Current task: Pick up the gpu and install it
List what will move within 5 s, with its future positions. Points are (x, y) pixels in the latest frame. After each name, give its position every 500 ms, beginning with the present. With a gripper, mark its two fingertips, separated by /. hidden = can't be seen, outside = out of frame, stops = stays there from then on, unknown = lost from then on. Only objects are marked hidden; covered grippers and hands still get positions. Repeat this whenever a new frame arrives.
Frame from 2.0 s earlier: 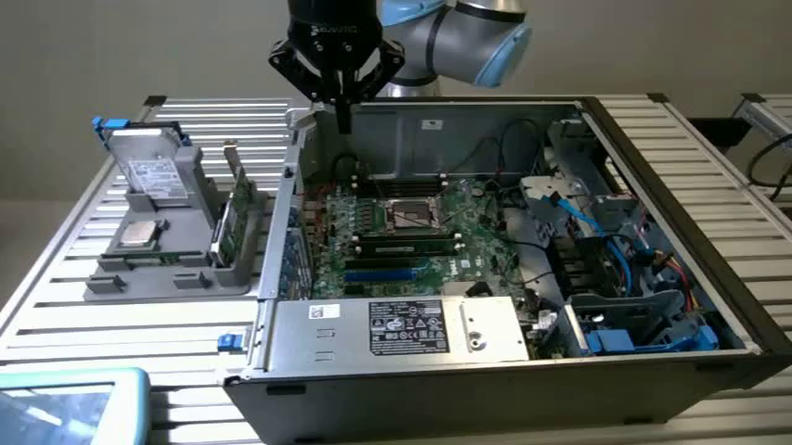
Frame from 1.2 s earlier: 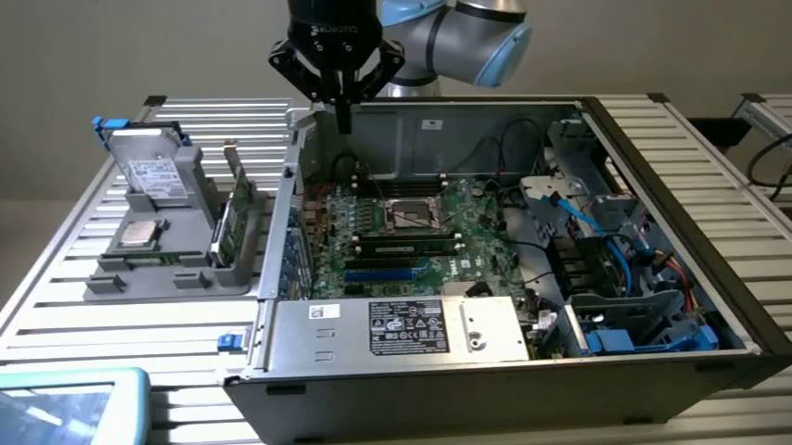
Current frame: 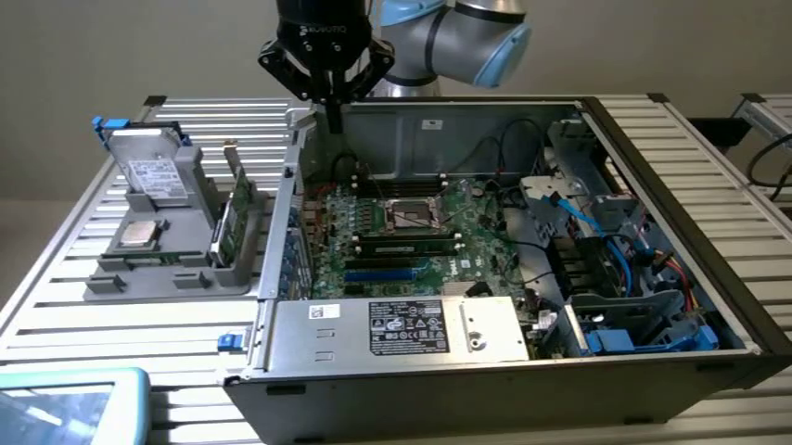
gripper: (336, 127)/(336, 127) (319, 127)/(319, 127) (300, 128)/(300, 128) (286, 128)/(285, 128) (274, 128)/(273, 128) (255, 128)/(254, 128) (235, 128)/(235, 128) (221, 127)/(220, 127) (213, 123)/(213, 123) stops

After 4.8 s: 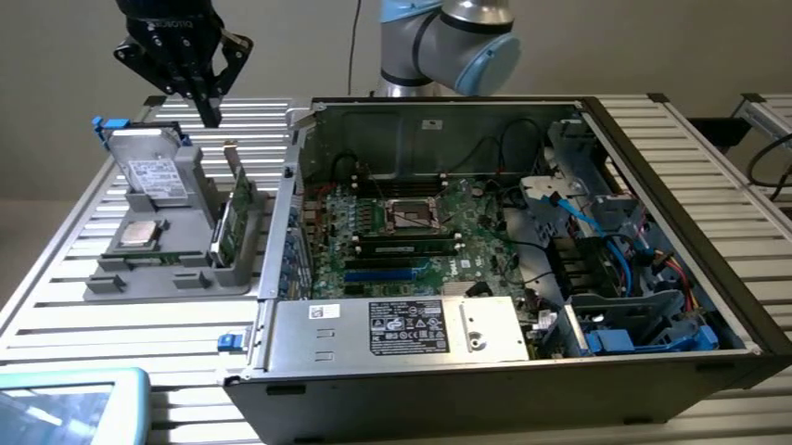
gripper: (213, 121)/(212, 121) (213, 121)/(212, 121) (213, 121)/(212, 121) (207, 122)/(207, 122) (197, 122)/(196, 122) (188, 123)/(188, 123) (187, 125)/(186, 125) (187, 125)/(185, 125) (196, 126)/(172, 126) (195, 129)/(165, 129) (197, 135)/(167, 136)

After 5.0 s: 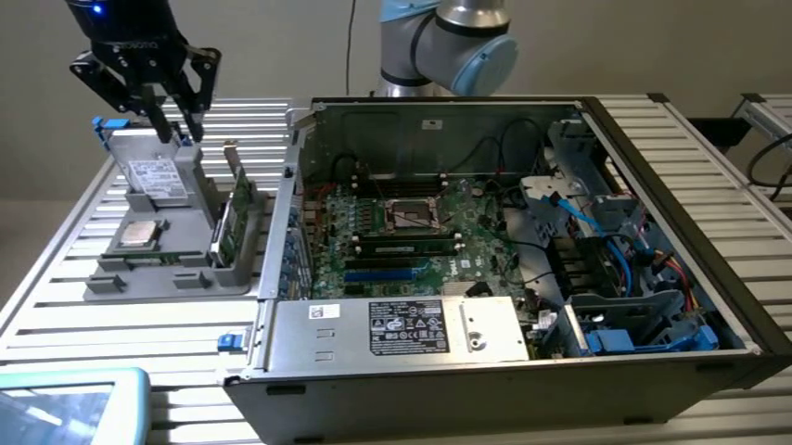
gripper: (197, 135)/(167, 136) (200, 141)/(170, 142) (197, 147)/(169, 149) (198, 154)/(170, 155) (201, 160)/(173, 161) (205, 166)/(178, 167) (210, 173)/(183, 173) (214, 180)/(187, 180) (216, 184)/(189, 185) (220, 189)/(193, 190) (226, 194)/(193, 195)

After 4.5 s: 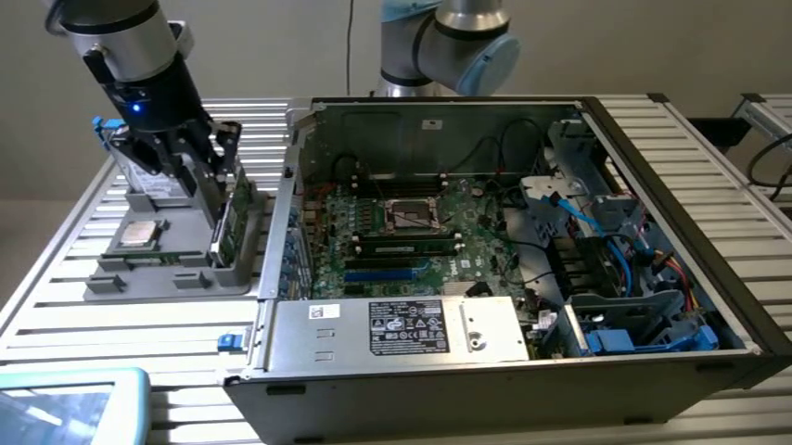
gripper: (220, 189)/(193, 190) (226, 194)/(193, 195) (228, 199)/(196, 200) (230, 204)/(199, 205) (233, 210)/(202, 210) (236, 214)/(205, 214) (236, 215)/(205, 215) (237, 216)/(207, 217) stops

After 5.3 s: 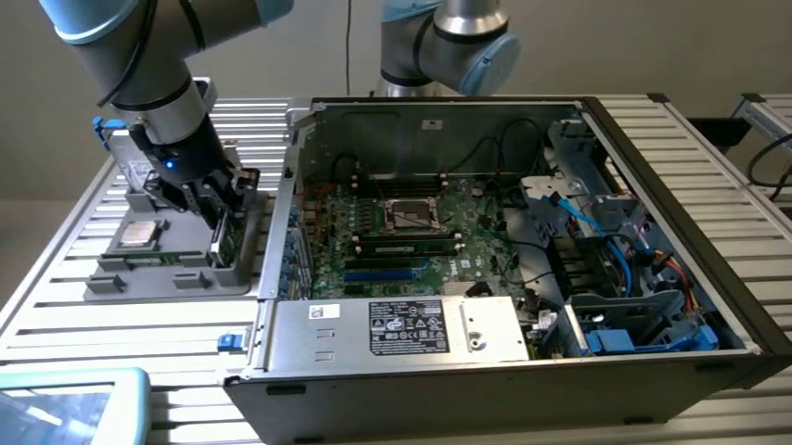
green graphics card: (233, 216) (232, 216) (232, 216) (231, 215) (227, 207) (223, 198) (220, 190) (216, 182) (212, 171) (209, 158) (213, 143)
gripper: (240, 222)/(212, 222) (233, 223)/(221, 224) (233, 224)/(221, 224) (233, 222)/(221, 222) (231, 216)/(218, 217) (228, 209)/(215, 209) (223, 198)/(210, 198) (218, 185)/(205, 185) (213, 171)/(199, 171) (210, 156)/(195, 156) (215, 140)/(200, 140)

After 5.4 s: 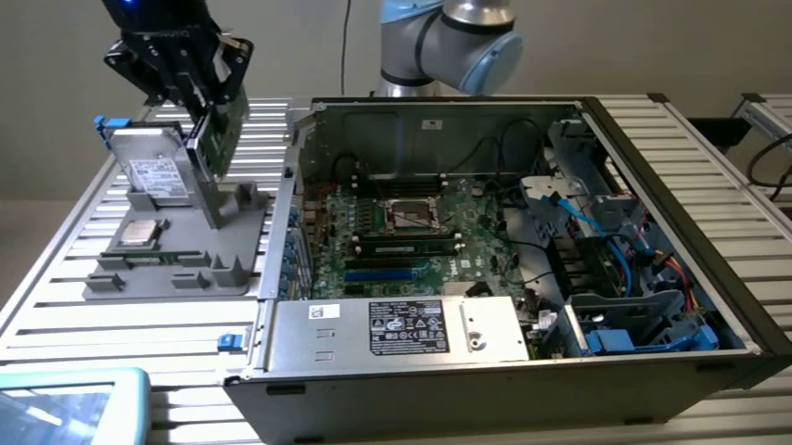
green graphics card: (218, 130) (224, 112) (231, 103) (239, 96) (257, 95) (275, 94) (293, 93) (311, 93) (328, 93) (346, 94) (363, 94)
gripper: (221, 126)/(205, 126) (225, 108)/(209, 108) (235, 97)/(219, 97) (244, 91)/(227, 91) (258, 89)/(241, 88) (279, 89)/(262, 88) (300, 88)/(284, 87) (322, 88)/(305, 87) (342, 88)/(325, 87) (357, 88)/(341, 87) (370, 89)/(354, 88)

